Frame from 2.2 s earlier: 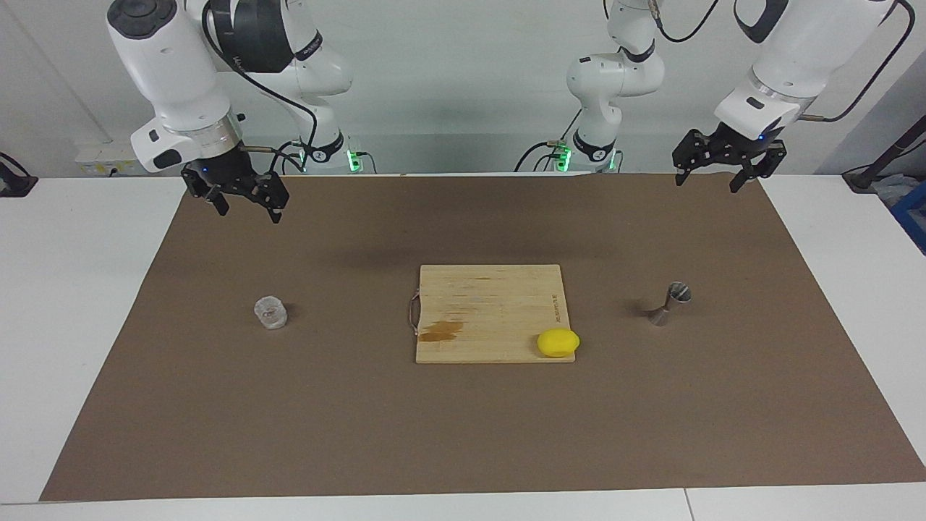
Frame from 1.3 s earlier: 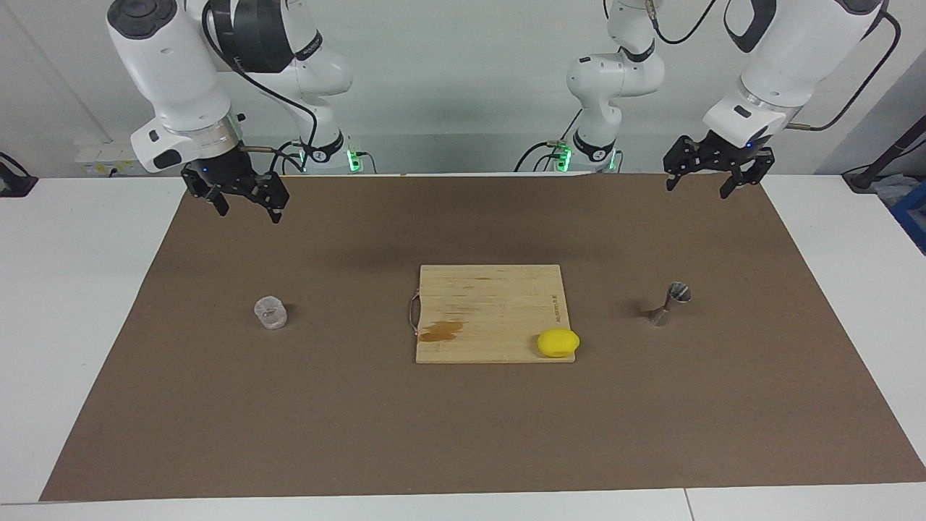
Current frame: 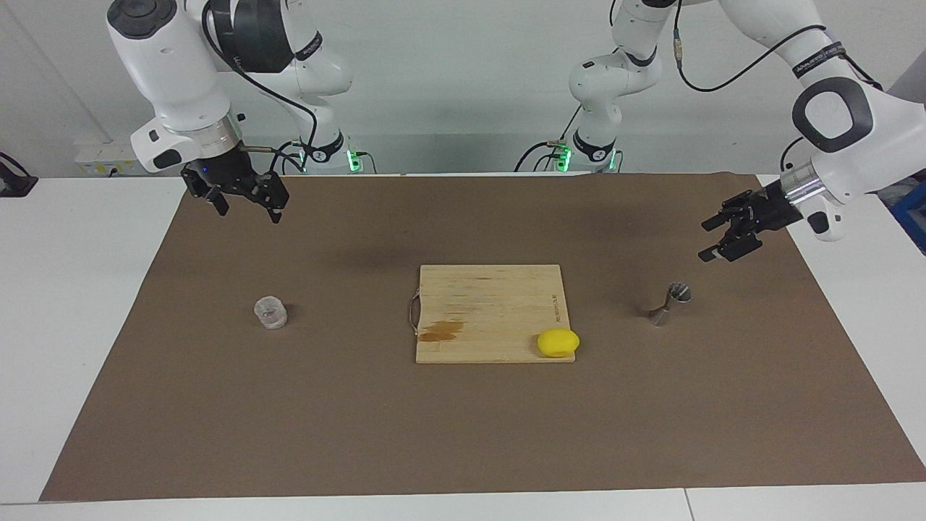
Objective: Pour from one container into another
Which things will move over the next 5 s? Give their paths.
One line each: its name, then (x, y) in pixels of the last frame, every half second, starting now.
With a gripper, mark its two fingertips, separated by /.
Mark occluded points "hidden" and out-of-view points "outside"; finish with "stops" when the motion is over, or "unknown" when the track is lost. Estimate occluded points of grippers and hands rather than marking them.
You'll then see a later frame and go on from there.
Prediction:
metal jigger: (670, 304) (670, 304) (670, 304) (670, 304) (670, 304) (670, 304) (663, 300) (644, 294) (589, 289) (506, 292) (465, 299)
robot's left gripper: (704, 258)/(705, 229) (709, 275)/(691, 242) (715, 295)/(686, 262) (701, 301)/(672, 268) (693, 305)/(665, 273) (689, 305)/(664, 277) (681, 301)/(666, 284) (666, 291)/(653, 272) (594, 278)/(586, 257) (496, 284)/(486, 264) (466, 298)/(455, 280)
robot's right gripper: (227, 212)/(276, 219) (223, 210)/(271, 218) (231, 212)/(271, 225) (234, 228)/(258, 253) (227, 251)/(236, 282) (232, 279)/(233, 308) (243, 295)/(242, 326) (252, 309)/(248, 341) (274, 306)/(271, 338) (276, 306)/(273, 337) (278, 312)/(275, 331)

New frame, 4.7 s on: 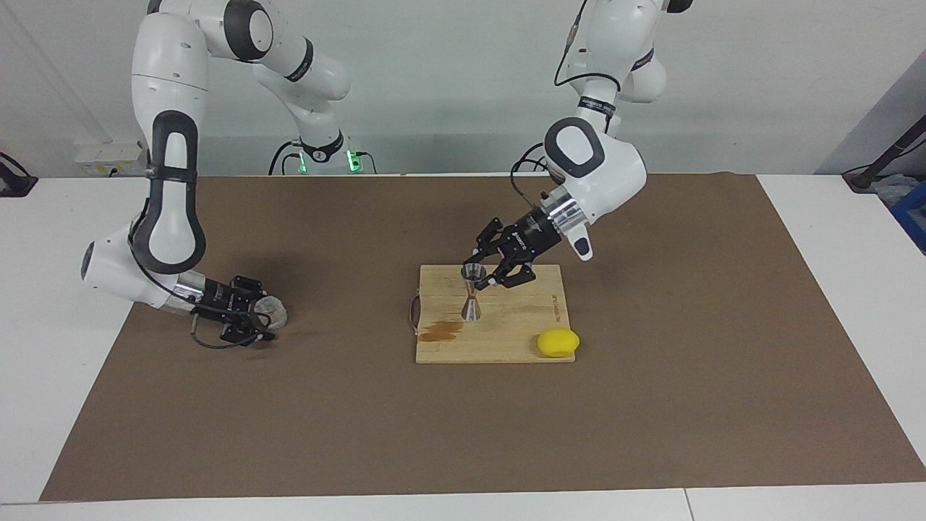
small clear glass: (271, 311) (273, 313) (288, 313) (321, 312) (356, 307) (385, 304) (412, 300) (419, 297) stops
metal jigger: (472, 294) (460, 303) (451, 307) stops
robot's left gripper: (476, 288)/(466, 269) (464, 306)/(451, 288) (455, 306)/(443, 288) (451, 306)/(439, 288) (457, 309)/(435, 275) (450, 279)/(435, 242) (536, 256)/(537, 218) (608, 263)/(619, 233) (639, 260)/(669, 245) (676, 242)/(722, 242) (688, 198)/(738, 201)
robot's right gripper: (276, 306)/(273, 337) (278, 312)/(276, 330) (293, 310)/(290, 330) (328, 308)/(325, 329) (357, 305)/(354, 327) (384, 301)/(381, 323) (404, 299)/(402, 320) (409, 296)/(411, 317) (410, 292)/(414, 312) (410, 291)/(415, 311) (416, 289)/(422, 308)

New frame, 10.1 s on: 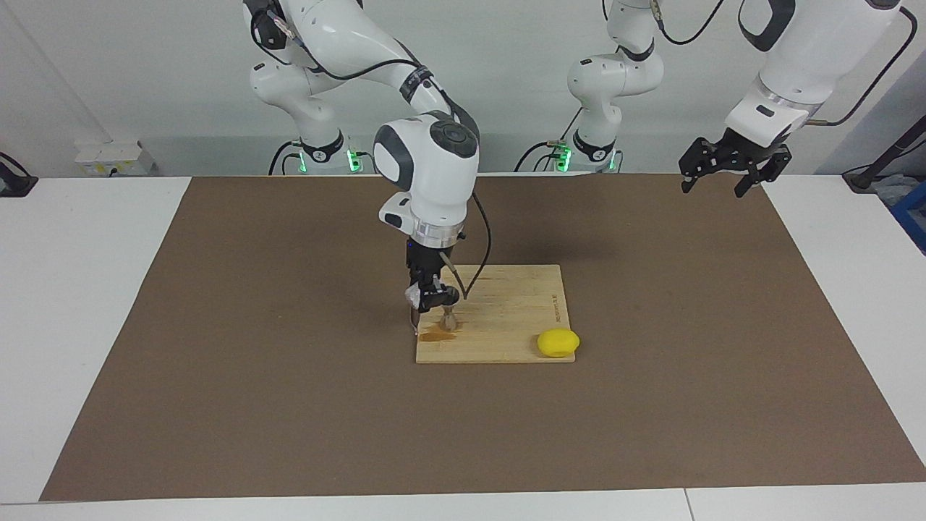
small clear glass: (421, 295) (407, 301) (380, 309) (342, 315) (312, 311) (285, 307) (270, 305) stops
robot's right gripper: (415, 292)/(423, 310) (402, 297)/(406, 317) (370, 308)/(372, 329) (338, 314)/(338, 334) (316, 310)/(316, 328) (289, 305)/(288, 323) (273, 303)/(270, 322) (255, 285)/(250, 317) (251, 261)/(268, 285) (255, 263)/(289, 276) (255, 242)/(299, 250)

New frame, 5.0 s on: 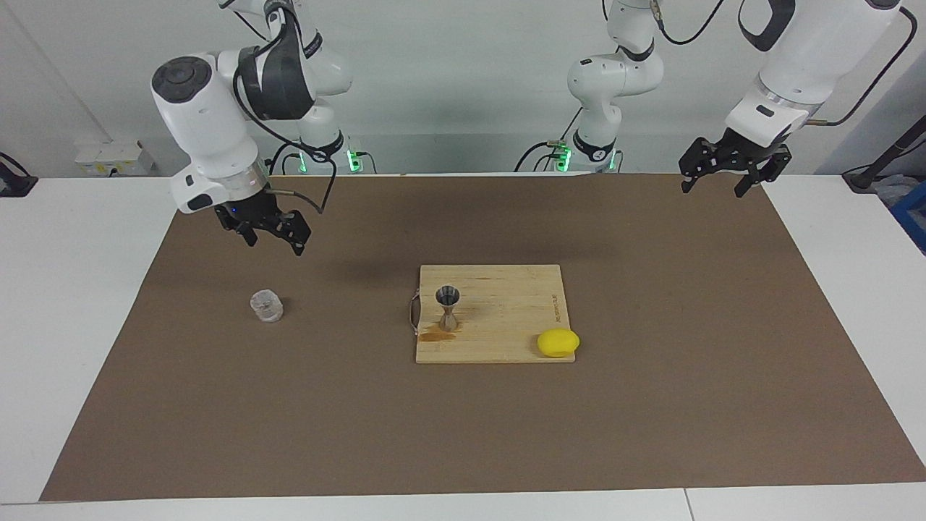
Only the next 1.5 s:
robot's right gripper: (256, 244)/(299, 252) (225, 199)/(276, 209) stops

